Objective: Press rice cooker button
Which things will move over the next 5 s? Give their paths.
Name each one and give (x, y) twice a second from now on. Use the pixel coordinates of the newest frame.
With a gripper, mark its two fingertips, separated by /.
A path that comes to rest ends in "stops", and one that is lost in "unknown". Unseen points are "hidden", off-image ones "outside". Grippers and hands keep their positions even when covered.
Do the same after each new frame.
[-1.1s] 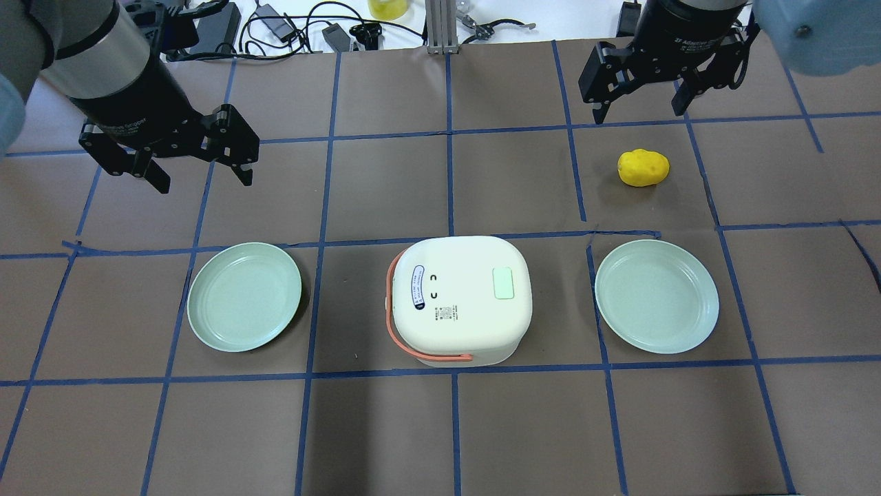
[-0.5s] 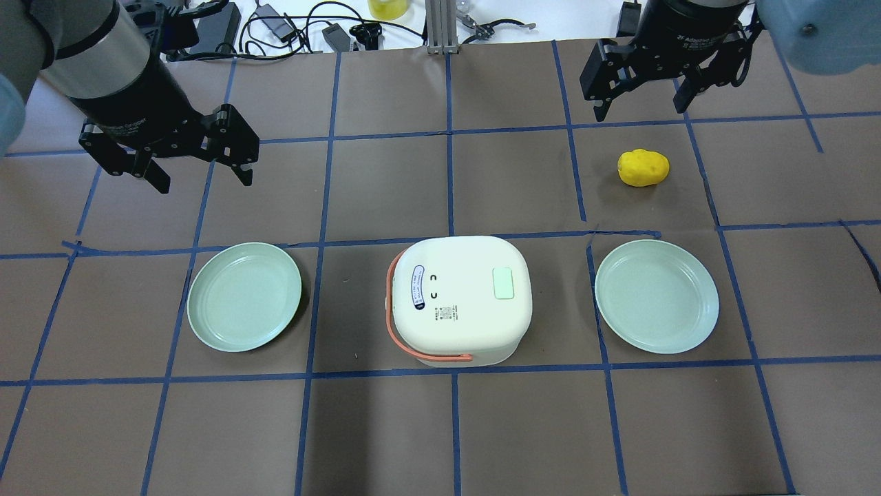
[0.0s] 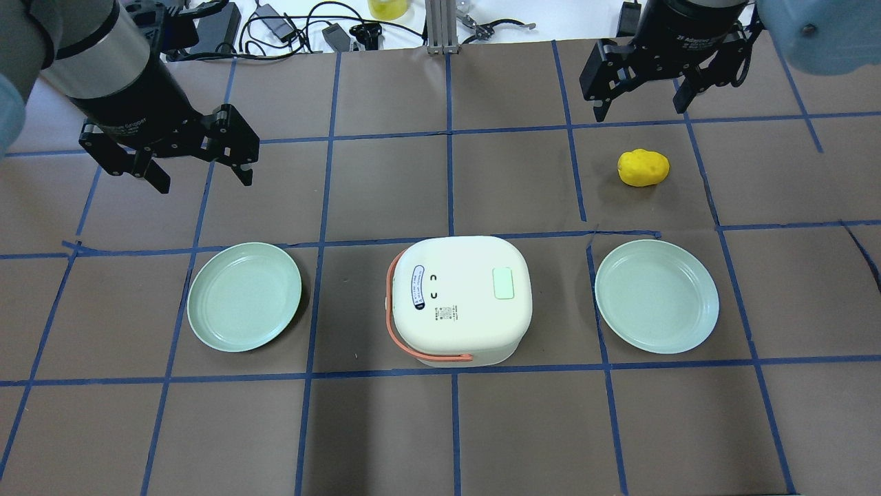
robot's right gripper: (602, 115)/(677, 108) (603, 116)/(677, 109) (602, 117)/(677, 109) (601, 128)/(651, 125) (564, 187)/(571, 187) (529, 236)/(530, 236) (509, 260)/(510, 260) (508, 274)/(509, 274) (508, 279)/(509, 279) (515, 228)/(538, 226) (570, 132)/(644, 132)

